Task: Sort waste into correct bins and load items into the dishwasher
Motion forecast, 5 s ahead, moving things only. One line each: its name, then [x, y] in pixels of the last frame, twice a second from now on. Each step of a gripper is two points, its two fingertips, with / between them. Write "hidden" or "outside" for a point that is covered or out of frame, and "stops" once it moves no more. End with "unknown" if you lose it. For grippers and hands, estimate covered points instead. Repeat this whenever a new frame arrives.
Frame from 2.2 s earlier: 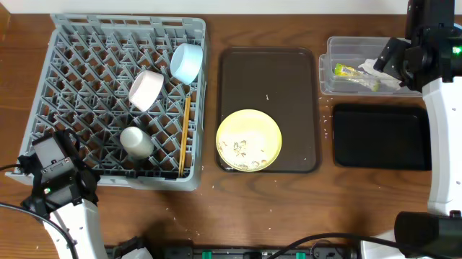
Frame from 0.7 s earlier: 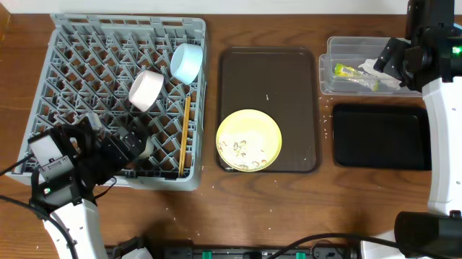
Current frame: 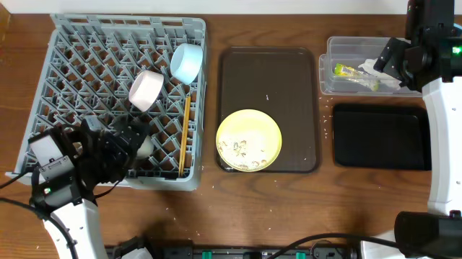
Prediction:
left gripper: [130, 117]/[148, 132] [183, 122]/[191, 138] [200, 136]/[205, 154] [210, 136]/[213, 155] [219, 135]/[221, 156] [225, 132]/[227, 153] [230, 131]/[232, 151] stops

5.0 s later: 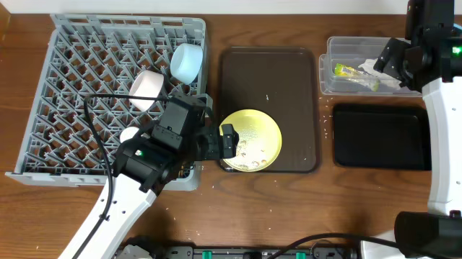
left gripper: [233, 132]/[234, 150] [233, 132]/[234, 150] [236, 130]/[237, 148] [240, 127]/[243, 144] [261, 137]/[262, 156] [234, 131]/[235, 150] [207, 124]/[208, 144] [135, 125]/[142, 142] [117, 137]/[123, 154] stops
right gripper: [384, 63]/[400, 83] [384, 63]/[400, 83] [384, 63]/[400, 83] [384, 63]/[400, 83] [384, 63]/[400, 83] [384, 63]/[400, 83] [384, 63]/[400, 83] [384, 63]/[400, 83] [384, 62]/[400, 83] [330, 87]/[349, 100] [273, 114]/[295, 119]

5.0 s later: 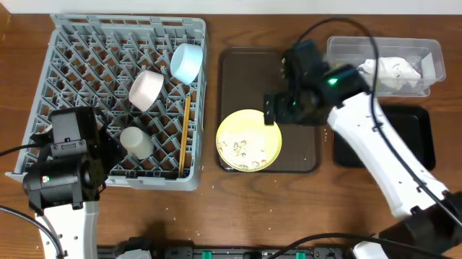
yellow plate: [249, 140] [249, 140] [249, 140] [249, 140] [249, 140] [258, 140] [274, 141] stops
rice and food scraps: [243, 147] [243, 147] [243, 147] [243, 147] [243, 147] [252, 148] [269, 148] stops
right gripper: [273, 114]/[295, 119] [277, 121]/[297, 124] [279, 131]/[298, 132] [276, 134]/[293, 135] [272, 136]/[285, 136] [276, 138]/[287, 138] [290, 137]/[302, 137] [264, 106]/[283, 106] [239, 131]/[255, 128] [220, 148]/[235, 144] [233, 134]/[247, 132]

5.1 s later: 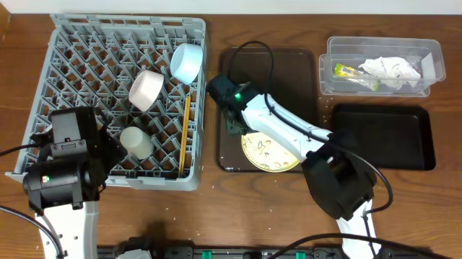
yellow plate: [274, 141] [274, 141] [271, 140] [272, 137] [275, 133] [280, 130] [284, 126] [295, 123] [328, 121] [361, 119] [379, 118]
rice and food scraps: [269, 148] [269, 148] [266, 148] [267, 146] [271, 142] [277, 139] [283, 135] [294, 132] [325, 128] [356, 124] [376, 126]
right gripper: [235, 131]/[250, 130] [236, 134]/[249, 133] [236, 140]/[246, 138] [238, 144]/[247, 140] [243, 146]/[250, 142] [247, 142]/[254, 138] [252, 138]/[259, 134] [263, 131]/[270, 128] [301, 116]/[307, 113] [339, 100]/[344, 99] [361, 93]/[367, 92]

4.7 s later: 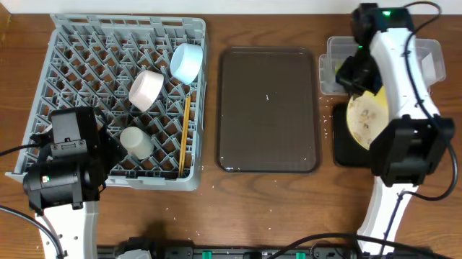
yellow plate: [375, 119] [383, 118] [391, 118] [393, 118] [397, 118] [398, 117] [398, 116] [399, 116] [398, 113] [395, 109] [400, 106]
rice and food scraps: [369, 123] [380, 129] [392, 135] [393, 142] stops
right gripper: [354, 94]/[359, 93] [366, 93]/[372, 92] [378, 91]/[384, 91] [389, 88]/[395, 91] [399, 86]/[404, 91] [402, 86]/[408, 91] [404, 84]/[409, 90] [405, 84]/[411, 90] [405, 82]/[411, 88] [407, 78]/[413, 85] [417, 76]/[423, 84]

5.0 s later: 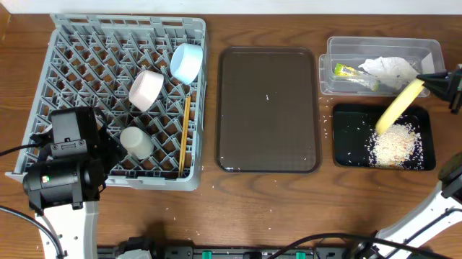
yellow plate: [400, 106] [399, 104] [406, 111] [409, 104] [334, 72] [257, 54] [194, 72] [173, 103] [179, 118] stops
right gripper: [417, 76]/[423, 84] [418, 74]/[424, 82] [425, 81]/[431, 89] [427, 73]/[433, 81] [338, 51]/[341, 57] [249, 41]/[252, 47] [179, 62]/[184, 67] [153, 84]/[161, 87] [155, 79]/[168, 87] [258, 61]/[269, 75] [391, 88]/[400, 105]

